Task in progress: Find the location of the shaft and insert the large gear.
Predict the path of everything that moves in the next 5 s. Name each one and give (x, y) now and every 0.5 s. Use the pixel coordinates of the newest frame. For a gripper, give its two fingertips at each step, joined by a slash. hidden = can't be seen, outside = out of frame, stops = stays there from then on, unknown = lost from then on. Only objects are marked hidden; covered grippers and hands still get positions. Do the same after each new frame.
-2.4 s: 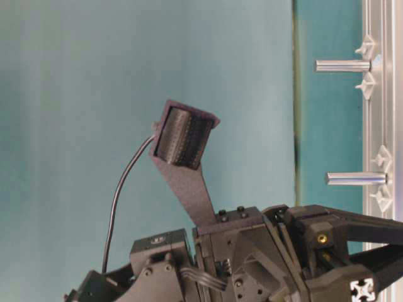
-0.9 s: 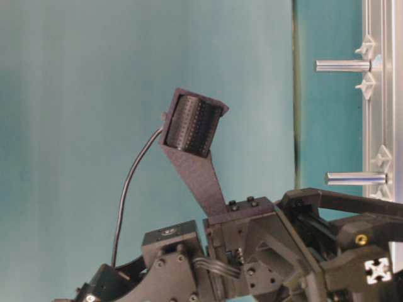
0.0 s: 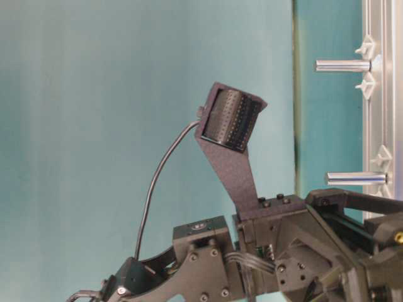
large blue gear: hidden hidden hidden hidden hidden hidden hidden hidden hidden (377, 195) (319, 154)

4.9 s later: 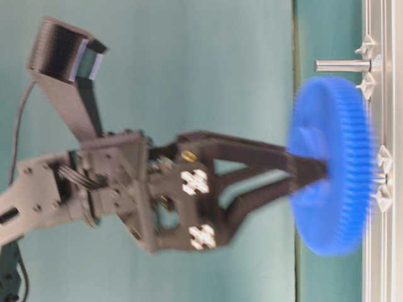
large blue gear: (331, 165) (279, 117) (294, 77) (301, 72) (308, 67) (315, 62) stops
black robot gripper: (326, 169)/(314, 166) (275, 120)/(269, 119) (291, 77)/(285, 79) (299, 71)/(292, 74) (306, 65)/(300, 68) (314, 59)/(307, 62) (314, 63)/(307, 65) (313, 65)/(307, 67) (313, 63)/(307, 65) stops

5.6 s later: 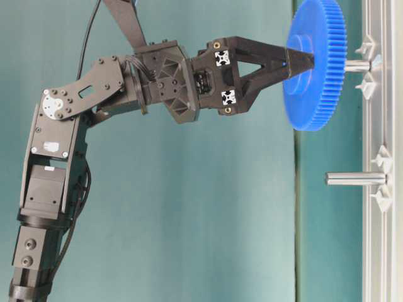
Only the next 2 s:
large blue gear: (315, 63) (351, 64) (358, 64) stops
black robot gripper: (314, 60)/(307, 63) (294, 59)/(289, 60) (293, 58)/(288, 60) (291, 59)/(283, 61) (260, 59)/(252, 63)

